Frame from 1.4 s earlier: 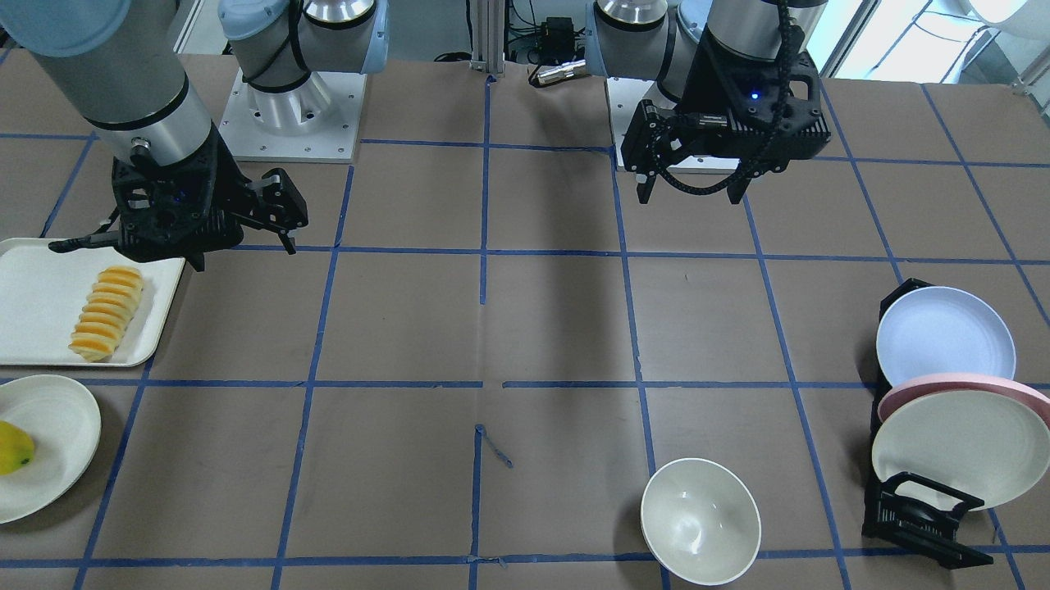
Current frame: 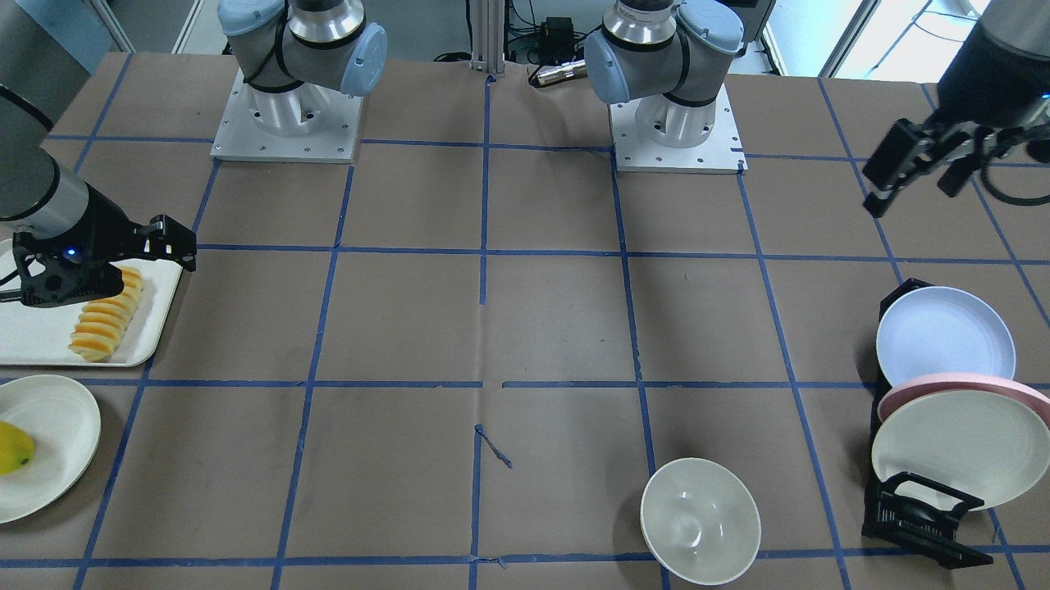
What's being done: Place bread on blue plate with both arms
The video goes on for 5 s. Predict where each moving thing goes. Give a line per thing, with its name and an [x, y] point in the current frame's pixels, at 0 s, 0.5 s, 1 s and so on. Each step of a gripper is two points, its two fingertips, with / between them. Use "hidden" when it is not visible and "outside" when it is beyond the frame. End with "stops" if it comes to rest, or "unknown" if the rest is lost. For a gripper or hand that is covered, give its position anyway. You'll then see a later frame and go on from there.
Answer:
striped yellow bread loaf: [107, 313] [107, 313] [107, 313] [108, 313] [111, 312] [113, 312] [113, 313] [105, 312] [96, 312] [106, 311] [148, 311]
light blue plate: [945, 339] [945, 339] [945, 339] [945, 339] [945, 339] [946, 339] [947, 339] [935, 307] [922, 271] [868, 261] [741, 297]
robot's left gripper: [944, 194]/[876, 213] [1039, 186]/[1006, 221] [999, 225]/[983, 264] [1013, 254]/[1000, 298] [1008, 268]/[997, 313] [989, 284]/[982, 324] [977, 303]/[976, 310] [969, 294]/[969, 294] [961, 254]/[961, 254] [917, 169]/[917, 169] [826, 179]/[826, 179]
robot's right gripper: [192, 267]/[124, 279] [153, 292]/[89, 304] [136, 305]/[75, 316] [143, 303]/[84, 313] [141, 303]/[97, 311] [125, 308]/[115, 310] [125, 309]/[115, 311] [116, 309]/[107, 310] [104, 308]/[96, 309] [110, 307]/[101, 309] [145, 304]/[136, 306]

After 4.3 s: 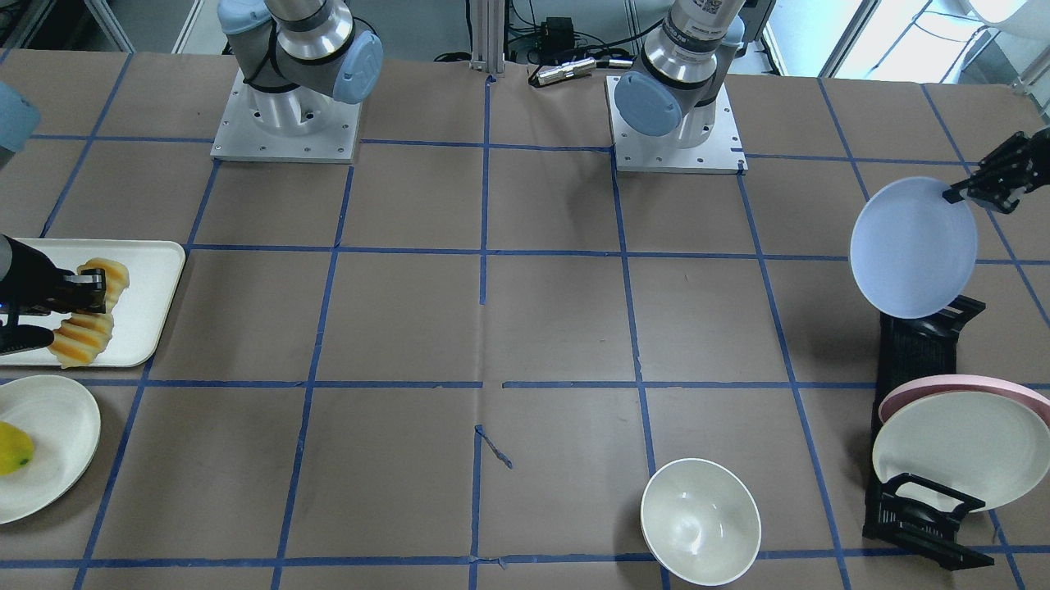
striped yellow bread loaf: [90, 311] [133, 311] [175, 310] [217, 310] [278, 315] [341, 320] [401, 328] [447, 349] [494, 370] [500, 375] [500, 375]
light blue plate: [914, 247] [787, 284] [661, 320] [535, 357] [509, 366] [490, 373] [474, 379] stops
robot's left gripper: [944, 198]/[944, 198] [864, 157]/[864, 157] [745, 244]/[745, 244] [599, 322]/[599, 322] [558, 350]/[558, 350] [534, 356]/[534, 356] [545, 351]/[512, 359] [588, 334]/[532, 352] [655, 229]/[586, 243] [709, 171]/[636, 182] [755, 190]/[680, 196]
robot's right gripper: [103, 308]/[94, 309] [130, 304]/[121, 306] [178, 302]/[169, 304] [226, 305]/[217, 307] [298, 298]/[289, 300] [366, 289]/[358, 290] [407, 316]/[399, 318] [461, 350]/[454, 352] [494, 353]/[468, 360] [468, 355]/[404, 370] [345, 277]/[265, 291]

